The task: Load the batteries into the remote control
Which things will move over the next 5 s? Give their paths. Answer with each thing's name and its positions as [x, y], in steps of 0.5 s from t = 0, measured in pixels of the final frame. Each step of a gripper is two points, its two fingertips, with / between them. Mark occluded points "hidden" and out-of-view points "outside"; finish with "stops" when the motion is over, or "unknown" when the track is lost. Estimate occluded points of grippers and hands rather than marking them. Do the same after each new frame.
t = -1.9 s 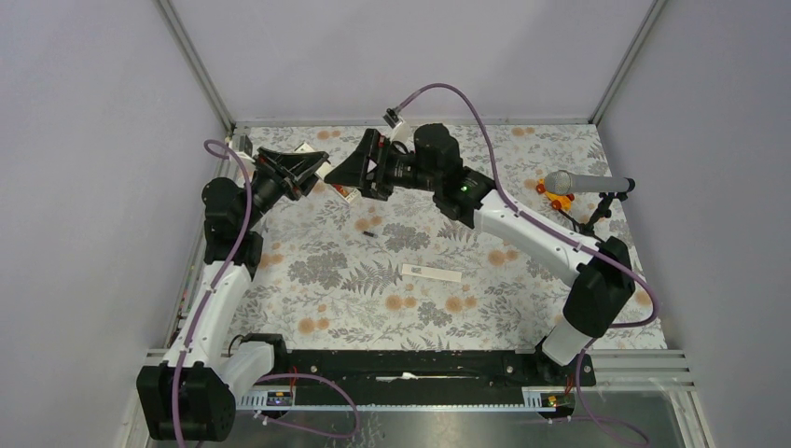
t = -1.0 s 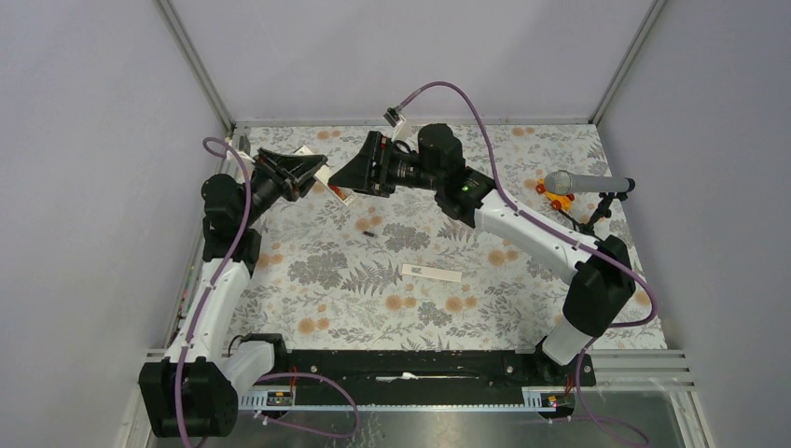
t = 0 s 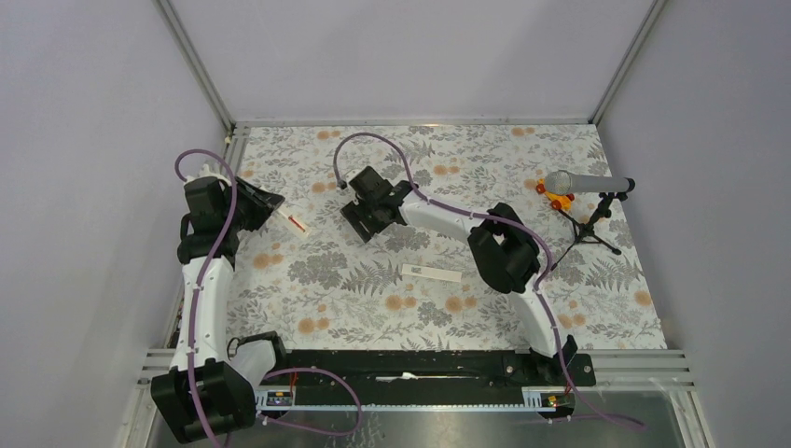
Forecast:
white remote control body: [282, 210] [284, 207] [293, 199] [305, 191] [309, 204] [333, 213] [352, 213] [355, 211] stops
robot's left gripper: [277, 203]/[281, 197] [280, 198]/[284, 192] [290, 182]/[295, 178] [304, 171]/[307, 171] [300, 186]/[304, 184] [336, 204]/[339, 200] [356, 199]/[358, 196] [358, 196]/[360, 192] stops
robot's right gripper: [363, 236]/[381, 221] [369, 241]/[377, 232] [373, 235]/[375, 233] [373, 234]/[375, 232] [379, 238]/[381, 237] [384, 229]/[386, 228] [372, 220]/[374, 219] [368, 220]/[371, 219] [368, 221]/[371, 220] [370, 222]/[372, 221] [363, 222]/[373, 218]

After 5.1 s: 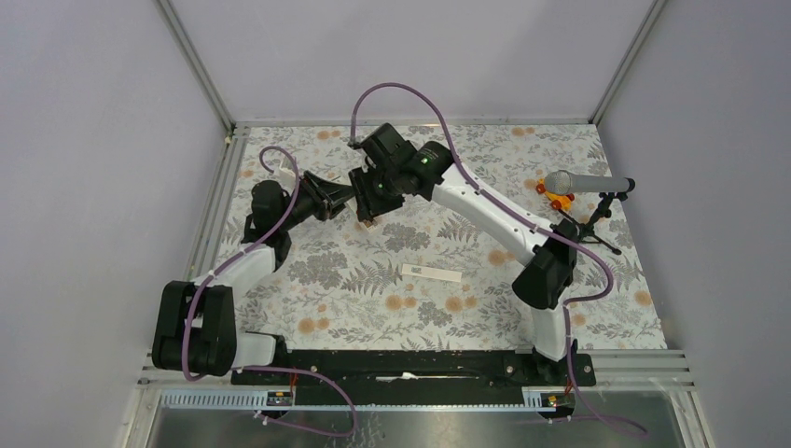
white remote control body: [355, 205] [354, 199] [347, 185] [343, 182] [342, 182] [341, 182] [342, 182] [343, 183] [345, 184] [346, 189] [349, 198]
small dark battery: hidden [367, 211] [359, 192] [354, 190] [352, 189] [352, 189] [353, 191] [353, 197] [355, 199] [355, 200] hidden
robot's left gripper: [357, 193]/[358, 189] [357, 190]/[357, 184] [353, 173]/[350, 166] [349, 171]/[344, 164] [348, 171]/[344, 164] [348, 170]/[343, 164] [348, 167]/[345, 160] [346, 167]/[346, 163] [347, 165]/[346, 161] [344, 177]/[345, 172] [340, 186]/[342, 180]
robot's right gripper: [360, 218]/[373, 213] [352, 203]/[384, 198] [353, 182]/[380, 188] [355, 184]/[377, 193] [358, 186]/[375, 193] [357, 186]/[372, 192] [351, 188]/[372, 197] [350, 187]/[368, 191] [353, 192]/[358, 193] [350, 198]/[373, 195] [336, 224]/[355, 208]

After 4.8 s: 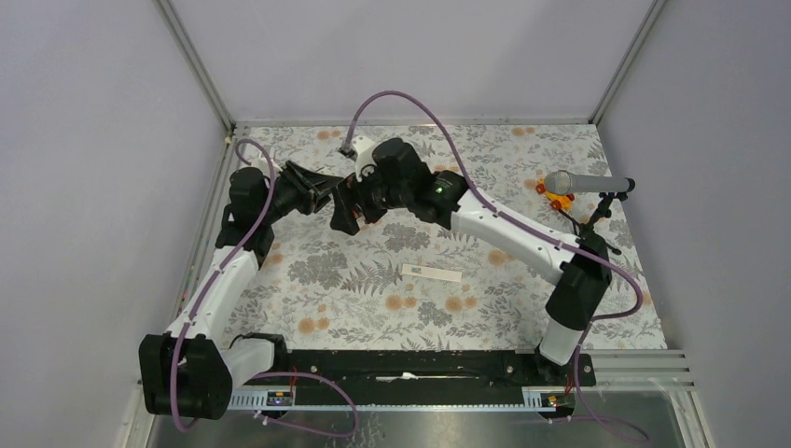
white remote control body: [350, 197] [349, 199] [367, 219] [383, 234] [392, 243] stops
robot's left gripper: [341, 185]/[343, 179] [338, 190]/[340, 182] [284, 209]/[300, 179] [272, 223]/[290, 194] [284, 228]/[302, 200] [293, 238]/[310, 212] [353, 265]/[372, 249] [370, 254]/[386, 243] [393, 262]/[405, 254] [399, 267]/[410, 260] [411, 266]/[416, 261]
robot's right gripper: [333, 223]/[356, 204] [342, 218]/[351, 211] [368, 237]/[375, 228] [400, 249]/[404, 239] [408, 258]/[412, 243] [410, 257]/[419, 237] [437, 269]/[465, 262] [431, 266]/[451, 255] [444, 276]/[456, 272] [436, 275]/[448, 272] [429, 282]/[440, 278]

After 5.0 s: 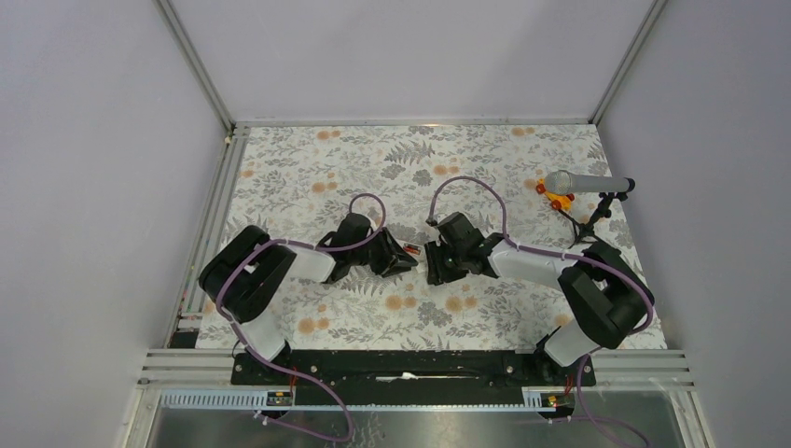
white battery cover: [431, 270] [438, 262] [443, 257] [444, 256] [440, 259] [437, 260] [435, 261] [432, 258] [425, 247] [406, 231] [387, 217]
robot's left gripper: [411, 266]/[416, 261] [407, 266]/[413, 261] [403, 269]/[414, 260] [405, 270]/[416, 262] [412, 268]/[420, 260] [410, 269]/[416, 261] [410, 261]/[417, 254] [409, 254]/[410, 252] [405, 239]/[405, 239] [378, 217]/[378, 217] [357, 206]/[357, 206]
robot's right gripper: [429, 282]/[439, 278] [432, 277]/[450, 273] [450, 245]/[479, 244] [452, 243]/[473, 242] [451, 248]/[464, 249] [451, 253]/[463, 254] [449, 256]/[461, 257] [448, 256]/[460, 259] [434, 247]/[458, 251] [411, 225]/[435, 226] [400, 216]/[416, 223]

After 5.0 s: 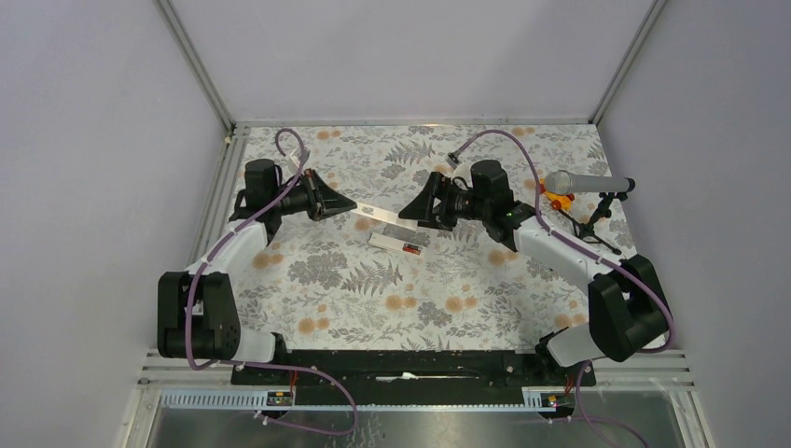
white battery cover: [386, 215] [384, 210] [401, 223] [407, 236] [404, 239] stops
robot's left gripper: [356, 204]/[356, 204] [354, 198]/[355, 197] [335, 219]/[352, 202] [347, 240]/[368, 226] [352, 239]/[371, 225] [355, 242]/[370, 229] [355, 244]/[370, 231] [355, 244]/[370, 232] [356, 243]/[370, 230] [357, 243]/[372, 230] [362, 242]/[378, 231]
robot's right gripper: [399, 215]/[415, 221] [400, 211]/[400, 211] [413, 230]/[413, 230] [414, 236]/[414, 236] [408, 238]/[408, 238] [408, 242]/[408, 242] [410, 244]/[410, 244] [409, 240]/[409, 240] [410, 242]/[410, 242] stops

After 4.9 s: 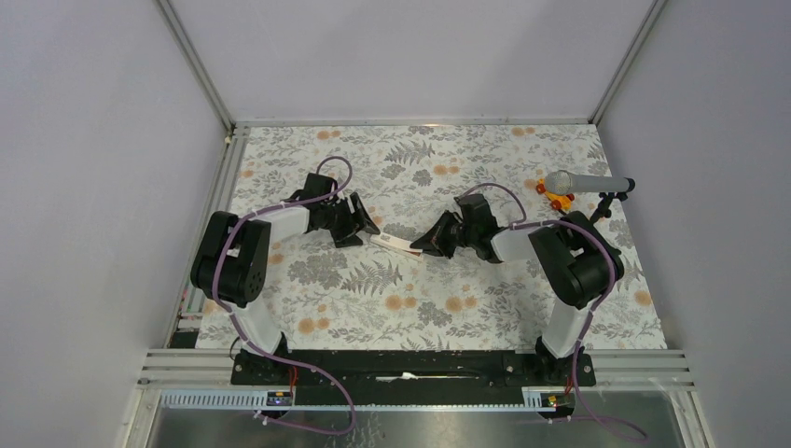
robot's left gripper: [362, 242]/[378, 231] [363, 242]/[379, 232] [367, 243]/[379, 236] [368, 241]/[380, 236] [370, 241]/[382, 236] [372, 241]/[383, 236] [372, 241]/[383, 236] [373, 240]/[383, 236] [376, 237]/[381, 236] [376, 237]/[381, 235] [376, 226]/[381, 225]
robot's right gripper: [413, 246]/[413, 246] [415, 248]/[415, 248] [415, 248]/[415, 248] [416, 248]/[416, 248] [416, 246]/[419, 249] [422, 252]/[432, 260] [429, 255]/[438, 261] [429, 252]/[432, 253] [429, 252]/[432, 254] [427, 252]/[429, 253] [416, 255]/[418, 256]

